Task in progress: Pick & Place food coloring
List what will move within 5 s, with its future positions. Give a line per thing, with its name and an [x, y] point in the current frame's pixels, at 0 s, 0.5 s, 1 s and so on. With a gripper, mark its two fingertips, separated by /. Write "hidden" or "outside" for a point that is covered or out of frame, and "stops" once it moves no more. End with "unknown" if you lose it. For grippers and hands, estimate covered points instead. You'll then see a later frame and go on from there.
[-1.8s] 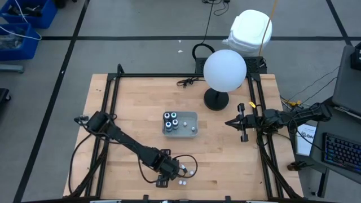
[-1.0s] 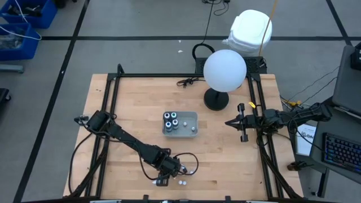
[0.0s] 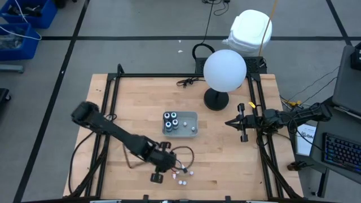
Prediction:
robot's left gripper: [171, 165]/[170, 168] [157, 142]/[156, 146] [157, 136]/[157, 139] [175, 123]/[175, 126] [195, 123]/[195, 126] [191, 117]/[192, 120] [189, 118]/[189, 121] [189, 119]/[189, 122] [189, 121]/[190, 124] [189, 119]/[190, 125] [188, 113]/[189, 121]

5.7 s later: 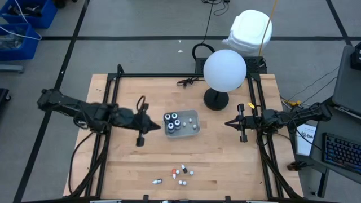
robot's left gripper: [162, 126]/[162, 127] [148, 122]/[148, 122] [147, 120]/[147, 121] [147, 117]/[147, 118] stops
robot's right gripper: [225, 123]/[225, 123] [225, 122]/[225, 122] [225, 122]/[225, 122] [225, 123]/[225, 123] [208, 153]/[208, 153] [191, 177]/[189, 169] [191, 178]/[189, 170] [191, 178]/[190, 170] [190, 179]/[188, 171] [190, 175]/[190, 173] [186, 134]/[186, 132]

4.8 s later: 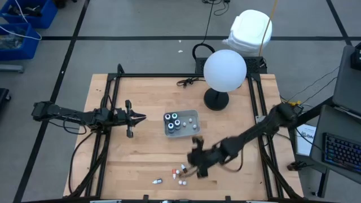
grey tray of bottles: [181, 123] [181, 123] [181, 123] [181, 123] [181, 123] [181, 123] [181, 123] [184, 123] [185, 122] [188, 123] [188, 123]
small white cap: hidden [189, 126] [212, 118] hidden hidden hidden hidden hidden hidden hidden [193, 115]
robot's right gripper: [187, 158]/[187, 156] [188, 127]/[188, 124] [213, 118]/[213, 115] [205, 116]/[205, 114] [189, 111]/[190, 109] [190, 112]/[190, 110] [190, 116]/[190, 114] [190, 117]/[190, 115] [189, 117]/[190, 115] [189, 117]/[190, 113] [202, 112]/[204, 107]

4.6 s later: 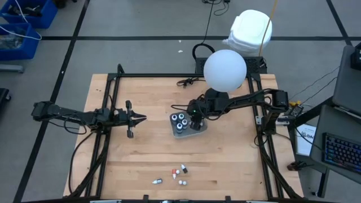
robot's left gripper: [147, 116]/[147, 118] [147, 116]/[147, 118] [147, 116]/[147, 118] [147, 116]/[147, 118] [148, 121]/[148, 121] [154, 127]/[154, 127] [164, 129]/[164, 130] [167, 128]/[167, 128] [167, 120]/[168, 121] stops
robot's right gripper: [191, 117]/[192, 113] [205, 112]/[206, 107] [223, 116]/[223, 116] [222, 119]/[222, 119] [221, 123]/[221, 123] [216, 122]/[216, 122] [213, 123]/[213, 123] [209, 121]/[209, 121] [205, 123]/[205, 123] [202, 126]/[202, 126] [209, 129]/[209, 129]

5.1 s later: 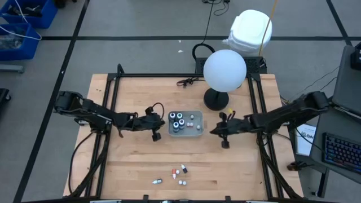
robot's left gripper: [166, 122]/[166, 123] [167, 128]/[167, 129] [169, 139]/[169, 140] [175, 162]/[175, 165] [178, 169]/[176, 177] [180, 167]/[177, 176] [179, 169]/[177, 175] [179, 171]/[178, 174] [185, 163]/[183, 166] [198, 124]/[197, 127] [196, 115]/[195, 118]
robot's right gripper: [209, 132]/[209, 132] [219, 133]/[219, 133] [221, 128]/[221, 128] stops

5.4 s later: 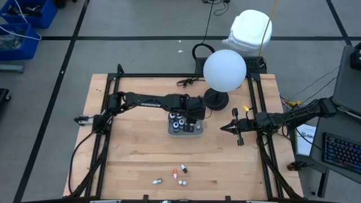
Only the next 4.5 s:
robot's left gripper: [197, 116]/[197, 119] [197, 116]/[197, 118] [198, 116]/[197, 119] [197, 117]/[196, 120] [197, 117]/[197, 119] [198, 117]/[198, 120] [198, 119]/[197, 122] [198, 115]/[198, 122] [189, 112]/[188, 121] [163, 136]/[163, 136]

